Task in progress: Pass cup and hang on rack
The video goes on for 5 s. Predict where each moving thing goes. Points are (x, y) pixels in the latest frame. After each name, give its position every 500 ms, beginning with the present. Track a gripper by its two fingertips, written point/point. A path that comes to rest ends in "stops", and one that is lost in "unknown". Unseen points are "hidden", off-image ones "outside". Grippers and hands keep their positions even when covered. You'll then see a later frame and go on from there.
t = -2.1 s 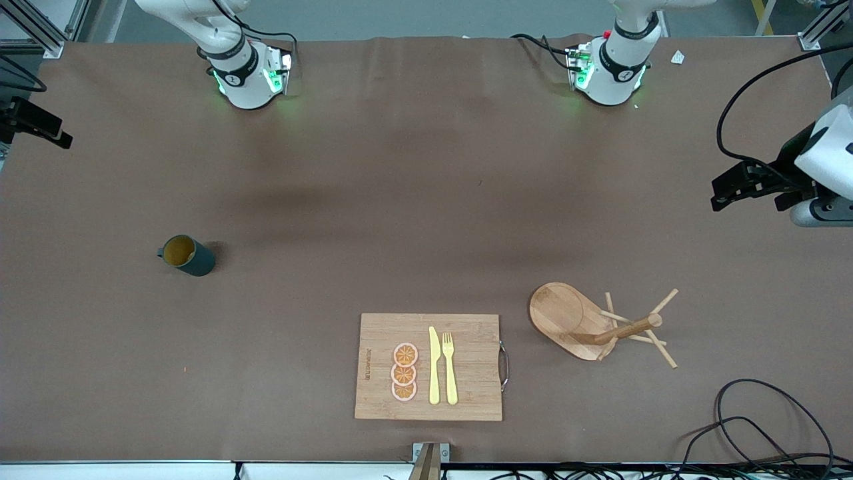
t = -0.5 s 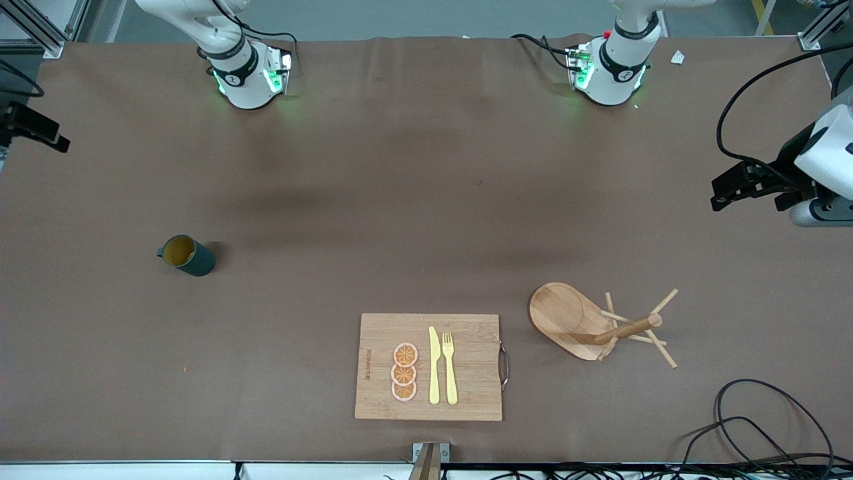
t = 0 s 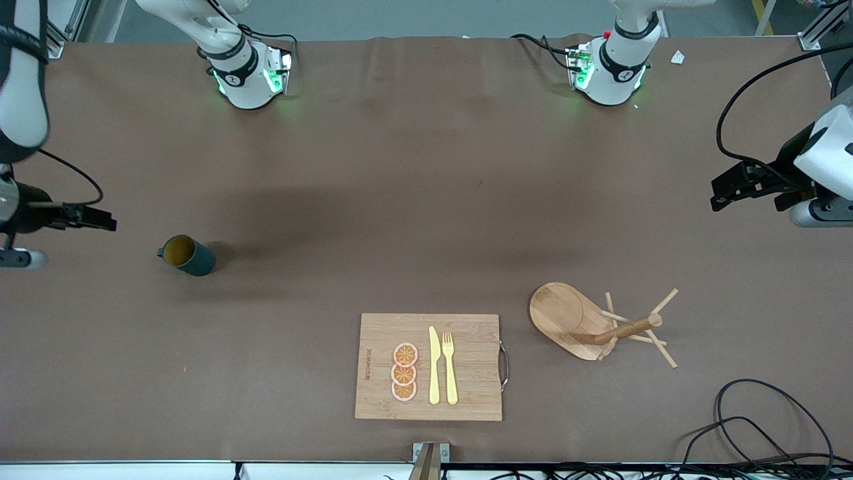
dark teal cup: (188, 255) (188, 255) (188, 255) (188, 255) (198, 257) (243, 252) (303, 244) (354, 237) (383, 231) (406, 224) (417, 220)
robot's left gripper: (715, 207)/(775, 206) (715, 207)/(775, 206) (715, 207)/(775, 206) (715, 207)/(775, 206) (715, 207)/(775, 206) (715, 207)/(775, 206) (715, 207)/(775, 206) (714, 207)/(774, 206) (713, 210)/(772, 209) (718, 216)/(776, 213) (703, 217)/(760, 216)
robot's right gripper: (65, 224)/(112, 225) (121, 262)/(159, 249) (140, 283)/(172, 261) (165, 280)/(181, 265) (176, 268)/(178, 267) (223, 263)/(225, 262) (289, 254)/(290, 253) (341, 244)/(342, 242) (369, 242)/(370, 241) (391, 235)/(392, 233) (410, 229)/(411, 228)

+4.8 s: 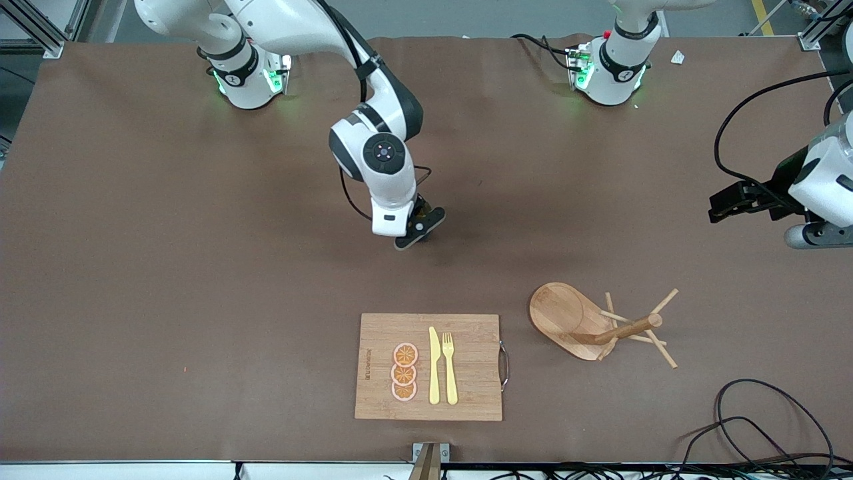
robot's left gripper: (712, 218)/(769, 215) (706, 218)/(763, 216) (708, 221)/(763, 218) (707, 223)/(761, 217) (693, 227)/(741, 209) (606, 215)/(648, 185) (479, 202)/(513, 170) (419, 208)/(449, 183) (402, 216)/(431, 195) (395, 219)/(423, 200) (401, 231)/(427, 212)
robot's right gripper: (402, 228)/(404, 227) (411, 232)/(412, 231) (401, 242)/(410, 234) (396, 248)/(421, 225) (378, 233)/(410, 211) (260, 236)/(302, 223) (132, 243)/(175, 244) (66, 236)/(116, 239) (32, 213)/(85, 216) (17, 211)/(71, 215) (21, 207)/(75, 209)

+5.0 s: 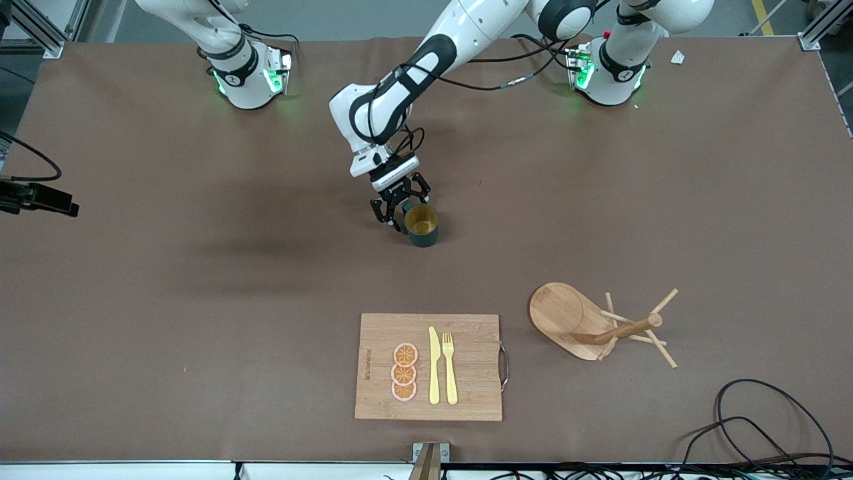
dark teal cup: (421, 225) (421, 231) (419, 236) (435, 251) (471, 261) (527, 278) (574, 293) (586, 300) (599, 312) stops
robot's left gripper: (400, 230)/(427, 211) (406, 230)/(422, 219) (402, 228)/(409, 224) (409, 240)/(416, 234) (447, 247)/(452, 239) (512, 273)/(514, 262) (578, 279)/(579, 270) (589, 286)/(589, 277) (610, 295)/(610, 286) (637, 311)/(632, 279) (677, 282)/(692, 259)
robot's right gripper: (20, 208)/(74, 211) (26, 201)/(79, 204) (39, 201)/(90, 205) (40, 182)/(92, 188) (27, 154)/(80, 160) (20, 142)/(74, 148) (20, 140)/(74, 146) stops

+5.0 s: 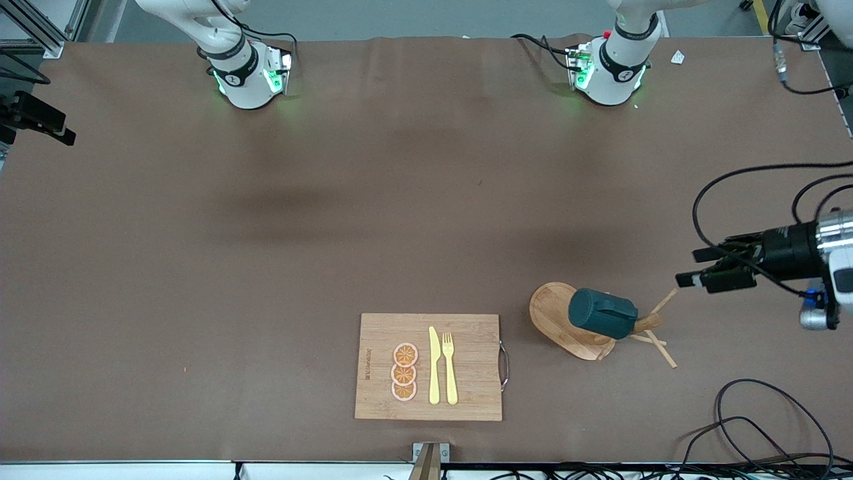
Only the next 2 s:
robot's left gripper: (679, 280)/(696, 258) (728, 229)/(779, 223) (760, 186)/(821, 184) (739, 176)/(802, 177) (738, 178)/(801, 179)

